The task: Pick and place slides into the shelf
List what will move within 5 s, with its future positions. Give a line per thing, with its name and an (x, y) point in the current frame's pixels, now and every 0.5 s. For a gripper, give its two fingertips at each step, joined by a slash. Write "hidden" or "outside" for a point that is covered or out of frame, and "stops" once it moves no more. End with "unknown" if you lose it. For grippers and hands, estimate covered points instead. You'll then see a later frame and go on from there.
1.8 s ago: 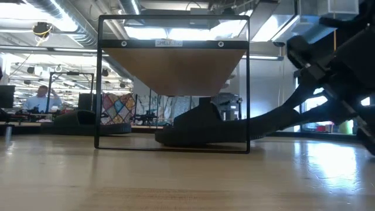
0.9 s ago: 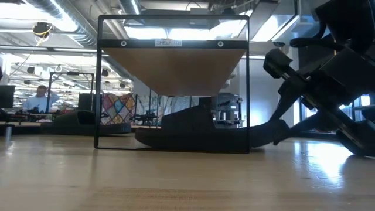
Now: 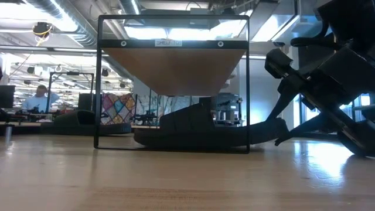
robot's right gripper: (279, 148)/(266, 134) (288, 154)/(264, 128) (295, 148)/(273, 121) (300, 146)/(278, 119) (306, 136)/(293, 124) (288, 121)/(284, 117) (274, 124)/(270, 121) (262, 133)/(259, 131) (257, 131)/(255, 129) (267, 123)/(264, 123) (242, 94)/(236, 99)

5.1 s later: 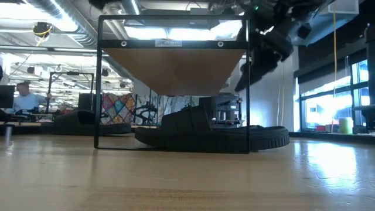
robot's left gripper: outside (125, 24)/(113, 12) (131, 61)/(130, 53) (128, 67)/(131, 59) (111, 89)/(117, 83) (96, 87)/(104, 85) (83, 103)/(91, 104) (77, 112)/(85, 116) (77, 112)/(85, 116) (79, 113)/(83, 115) (82, 112)/(82, 112)
robot's right gripper: (241, 86)/(236, 91) (245, 66)/(240, 72) (249, 75)/(244, 81) (248, 77)/(244, 82) (246, 74)/(241, 77) stops

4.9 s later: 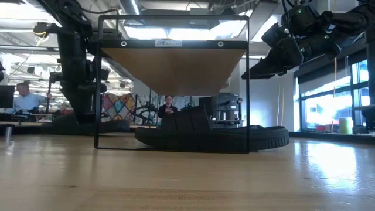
black slide sandal: (85, 124) (96, 99) (101, 66) (119, 43) (146, 29) (168, 30) (175, 27) (175, 27) (176, 27) (179, 27) (188, 28)
robot's left gripper: (81, 114)/(81, 114) (92, 85)/(92, 85) (94, 54)/(94, 54) (108, 36)/(108, 36) (135, 25)/(135, 25) (161, 27)/(161, 27) (166, 22)/(166, 22) (166, 22)/(166, 22) (170, 18)/(170, 18) stops
robot's right gripper: (245, 74)/(241, 77) (245, 74)/(241, 77) (245, 74)/(241, 77) (240, 63)/(237, 67) (233, 36)/(229, 38) (222, 10)/(217, 3) (196, 5)/outside outside (190, 6)/outside (190, 6)/(190, 4) (192, 10)/(192, 8)

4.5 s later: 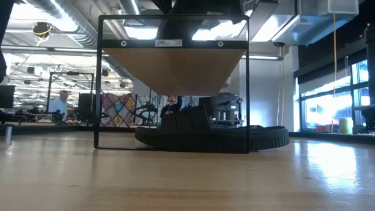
black slide sandal: (179, 27) (188, 28) (216, 32) (257, 36) (297, 41) (323, 84) (325, 87) (335, 93) (341, 101) (345, 112) (346, 121)
robot's left gripper: (169, 17)/(170, 18) (168, 17)/(171, 18) (153, 9)/(158, 12) (134, 27)/(139, 29) (129, 34)/(134, 35) stops
robot's right gripper: (190, 6)/(190, 4) (192, 10)/(192, 8) outside outside (310, 5)/(307, 6) (341, 35)/(334, 37) (372, 47)/(360, 48) outside outside outside outside

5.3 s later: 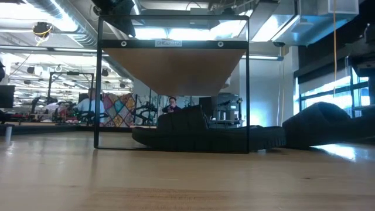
black slide sandal: (347, 124) (347, 132) (348, 133) (346, 130) (348, 135) (350, 135) (350, 135) (351, 135) (350, 135) (349, 135) (347, 135)
robot's left gripper: (130, 34)/(135, 36) (130, 34)/(135, 36) (130, 34)/(135, 36) (130, 34)/(135, 36) (130, 34)/(135, 36) (130, 34)/(135, 36) (130, 34)/(135, 36) (130, 34)/(135, 36) (130, 33)/(136, 33) (117, 39)/(123, 38) (112, 41)/(118, 40)
robot's right gripper: outside outside outside outside outside outside outside outside outside outside (371, 130)/(366, 130)

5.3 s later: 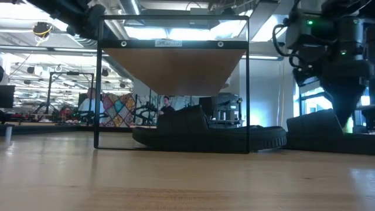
black slide sandal: (207, 132) (199, 132) (191, 132) (191, 132) (191, 132) (191, 132) (191, 132) (191, 132) (192, 132) stops
black slide sandal: (346, 135) (335, 134) (324, 133) stops
robot's left gripper: (112, 41)/(118, 41) (111, 43)/(117, 43) (111, 43)/(117, 43) (111, 63)/(111, 60) (111, 99)/(108, 100) (107, 102)/(100, 99) (104, 111)/(96, 108) (108, 126)/(99, 123) (119, 140)/(111, 140) (124, 136)/(117, 135) (124, 135)/(118, 135)
robot's right gripper: (343, 127)/(341, 128) (320, 123)/(319, 126) (304, 120)/(305, 122) stops

